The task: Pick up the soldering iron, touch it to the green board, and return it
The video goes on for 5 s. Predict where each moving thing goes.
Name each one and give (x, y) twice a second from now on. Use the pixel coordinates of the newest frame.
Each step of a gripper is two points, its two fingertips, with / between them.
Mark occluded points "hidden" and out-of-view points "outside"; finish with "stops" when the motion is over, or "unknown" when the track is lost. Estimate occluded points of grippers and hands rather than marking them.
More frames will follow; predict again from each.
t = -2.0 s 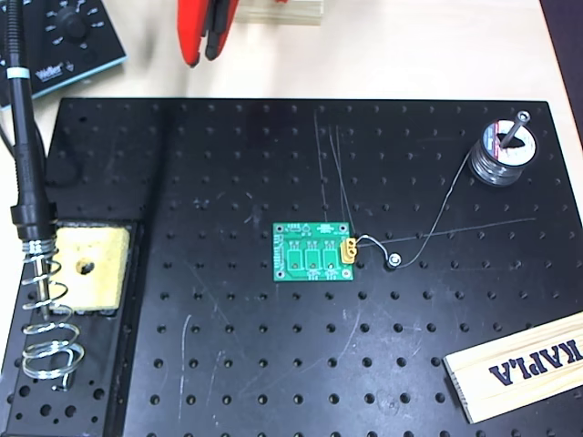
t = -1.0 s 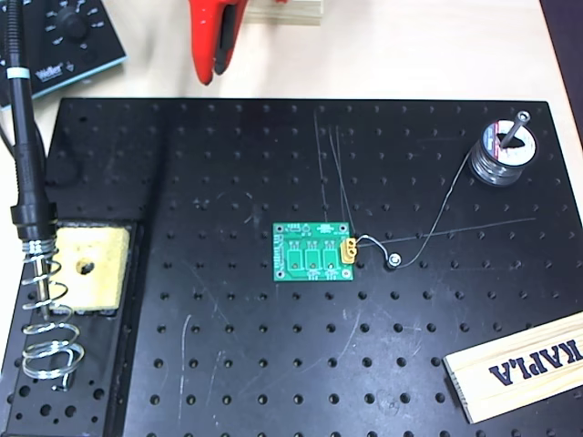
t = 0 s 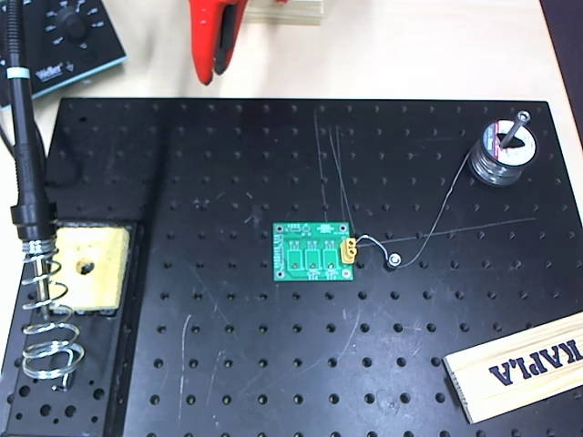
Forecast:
red robot gripper: (206, 84)/(220, 74) (206, 84)/(220, 74) (189, 81)/(206, 72) (190, 55)/(198, 53) (166, 59)/(176, 57) (127, 104)/(146, 98) (80, 143)/(112, 130) (33, 182)/(79, 162) (6, 199)/(56, 177) stops

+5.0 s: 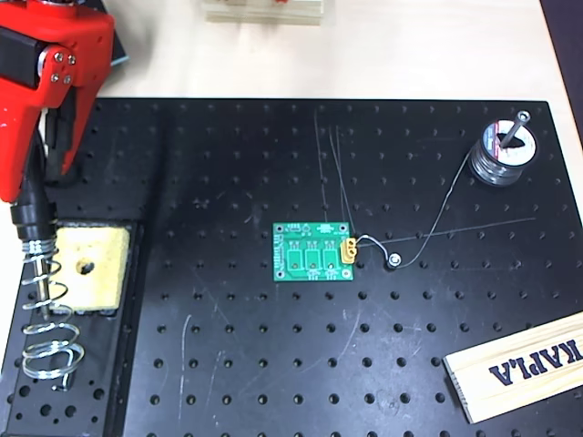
black soldering iron: (30, 157) (30, 157) (29, 149) (20, 77) (29, 24) (163, 44) (280, 102) (278, 113) (273, 123) (266, 133) (260, 142)
red robot gripper: (8, 201)/(56, 178) (11, 195)/(46, 180) (10, 188)/(43, 175) (3, 112)/(35, 105) (11, 48)/(45, 45) (158, 73)/(180, 60) (282, 134)/(301, 113) (283, 148)/(301, 127) (280, 159)/(298, 138) (274, 168)/(293, 147) (268, 178)/(287, 156)

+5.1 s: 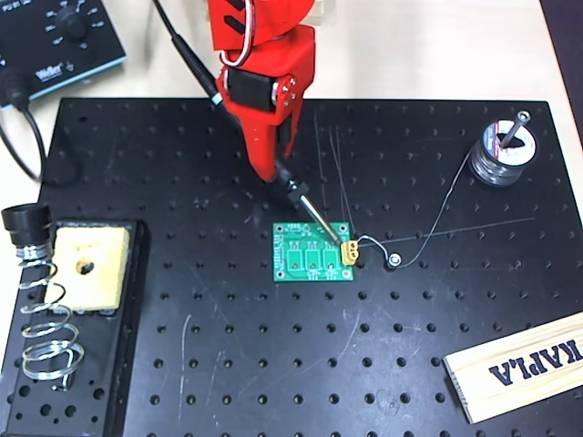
black soldering iron: (259, 144) (259, 144) (250, 138) (215, 123) (217, 145) (235, 159) (239, 162) (243, 166) (249, 166) stops
red robot gripper: (267, 179)/(286, 157) (267, 180)/(286, 158) (259, 175)/(278, 153) (221, 162)/(241, 141) (226, 184)/(244, 160) (246, 197)/(263, 173) (249, 199)/(267, 175) (253, 202)/(270, 178) (259, 202)/(276, 178) stops

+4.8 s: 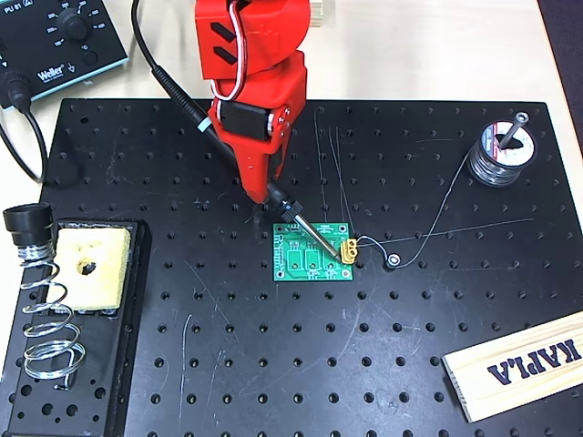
black soldering iron: (249, 166) (249, 166) (183, 139) (92, 66) (16, 70) (1, 92) (2, 119) (32, 134) (51, 141) (42, 156) (17, 166)
red robot gripper: (259, 202)/(276, 178) (259, 202)/(276, 178) (193, 177)/(212, 154) (82, 98)/(113, 82) (14, 76)/(22, 64) (0, 96)/(6, 84) (0, 127)/(10, 114) (22, 158)/(51, 144) (36, 176)/(78, 160) (28, 202)/(69, 180) (5, 221)/(56, 191)

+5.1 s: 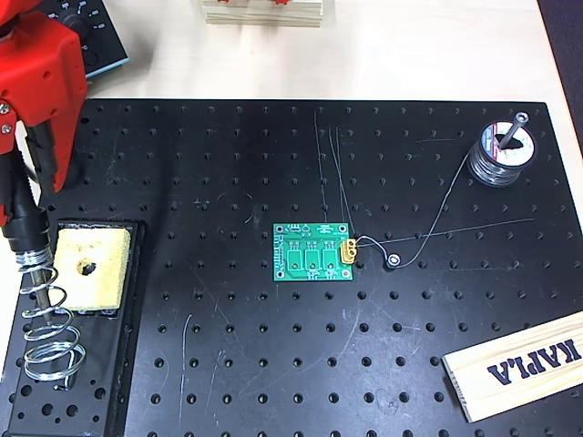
black soldering iron: (11, 168) (16, 167) (32, 157) stops
red robot gripper: (0, 224)/(53, 192) (36, 217)/(78, 189) (124, 188)/(149, 165) (193, 116)/(210, 104) (212, 85)/(222, 79) (208, 72)/(217, 69) (214, 76)/(222, 73) (227, 83)/(233, 78) stops

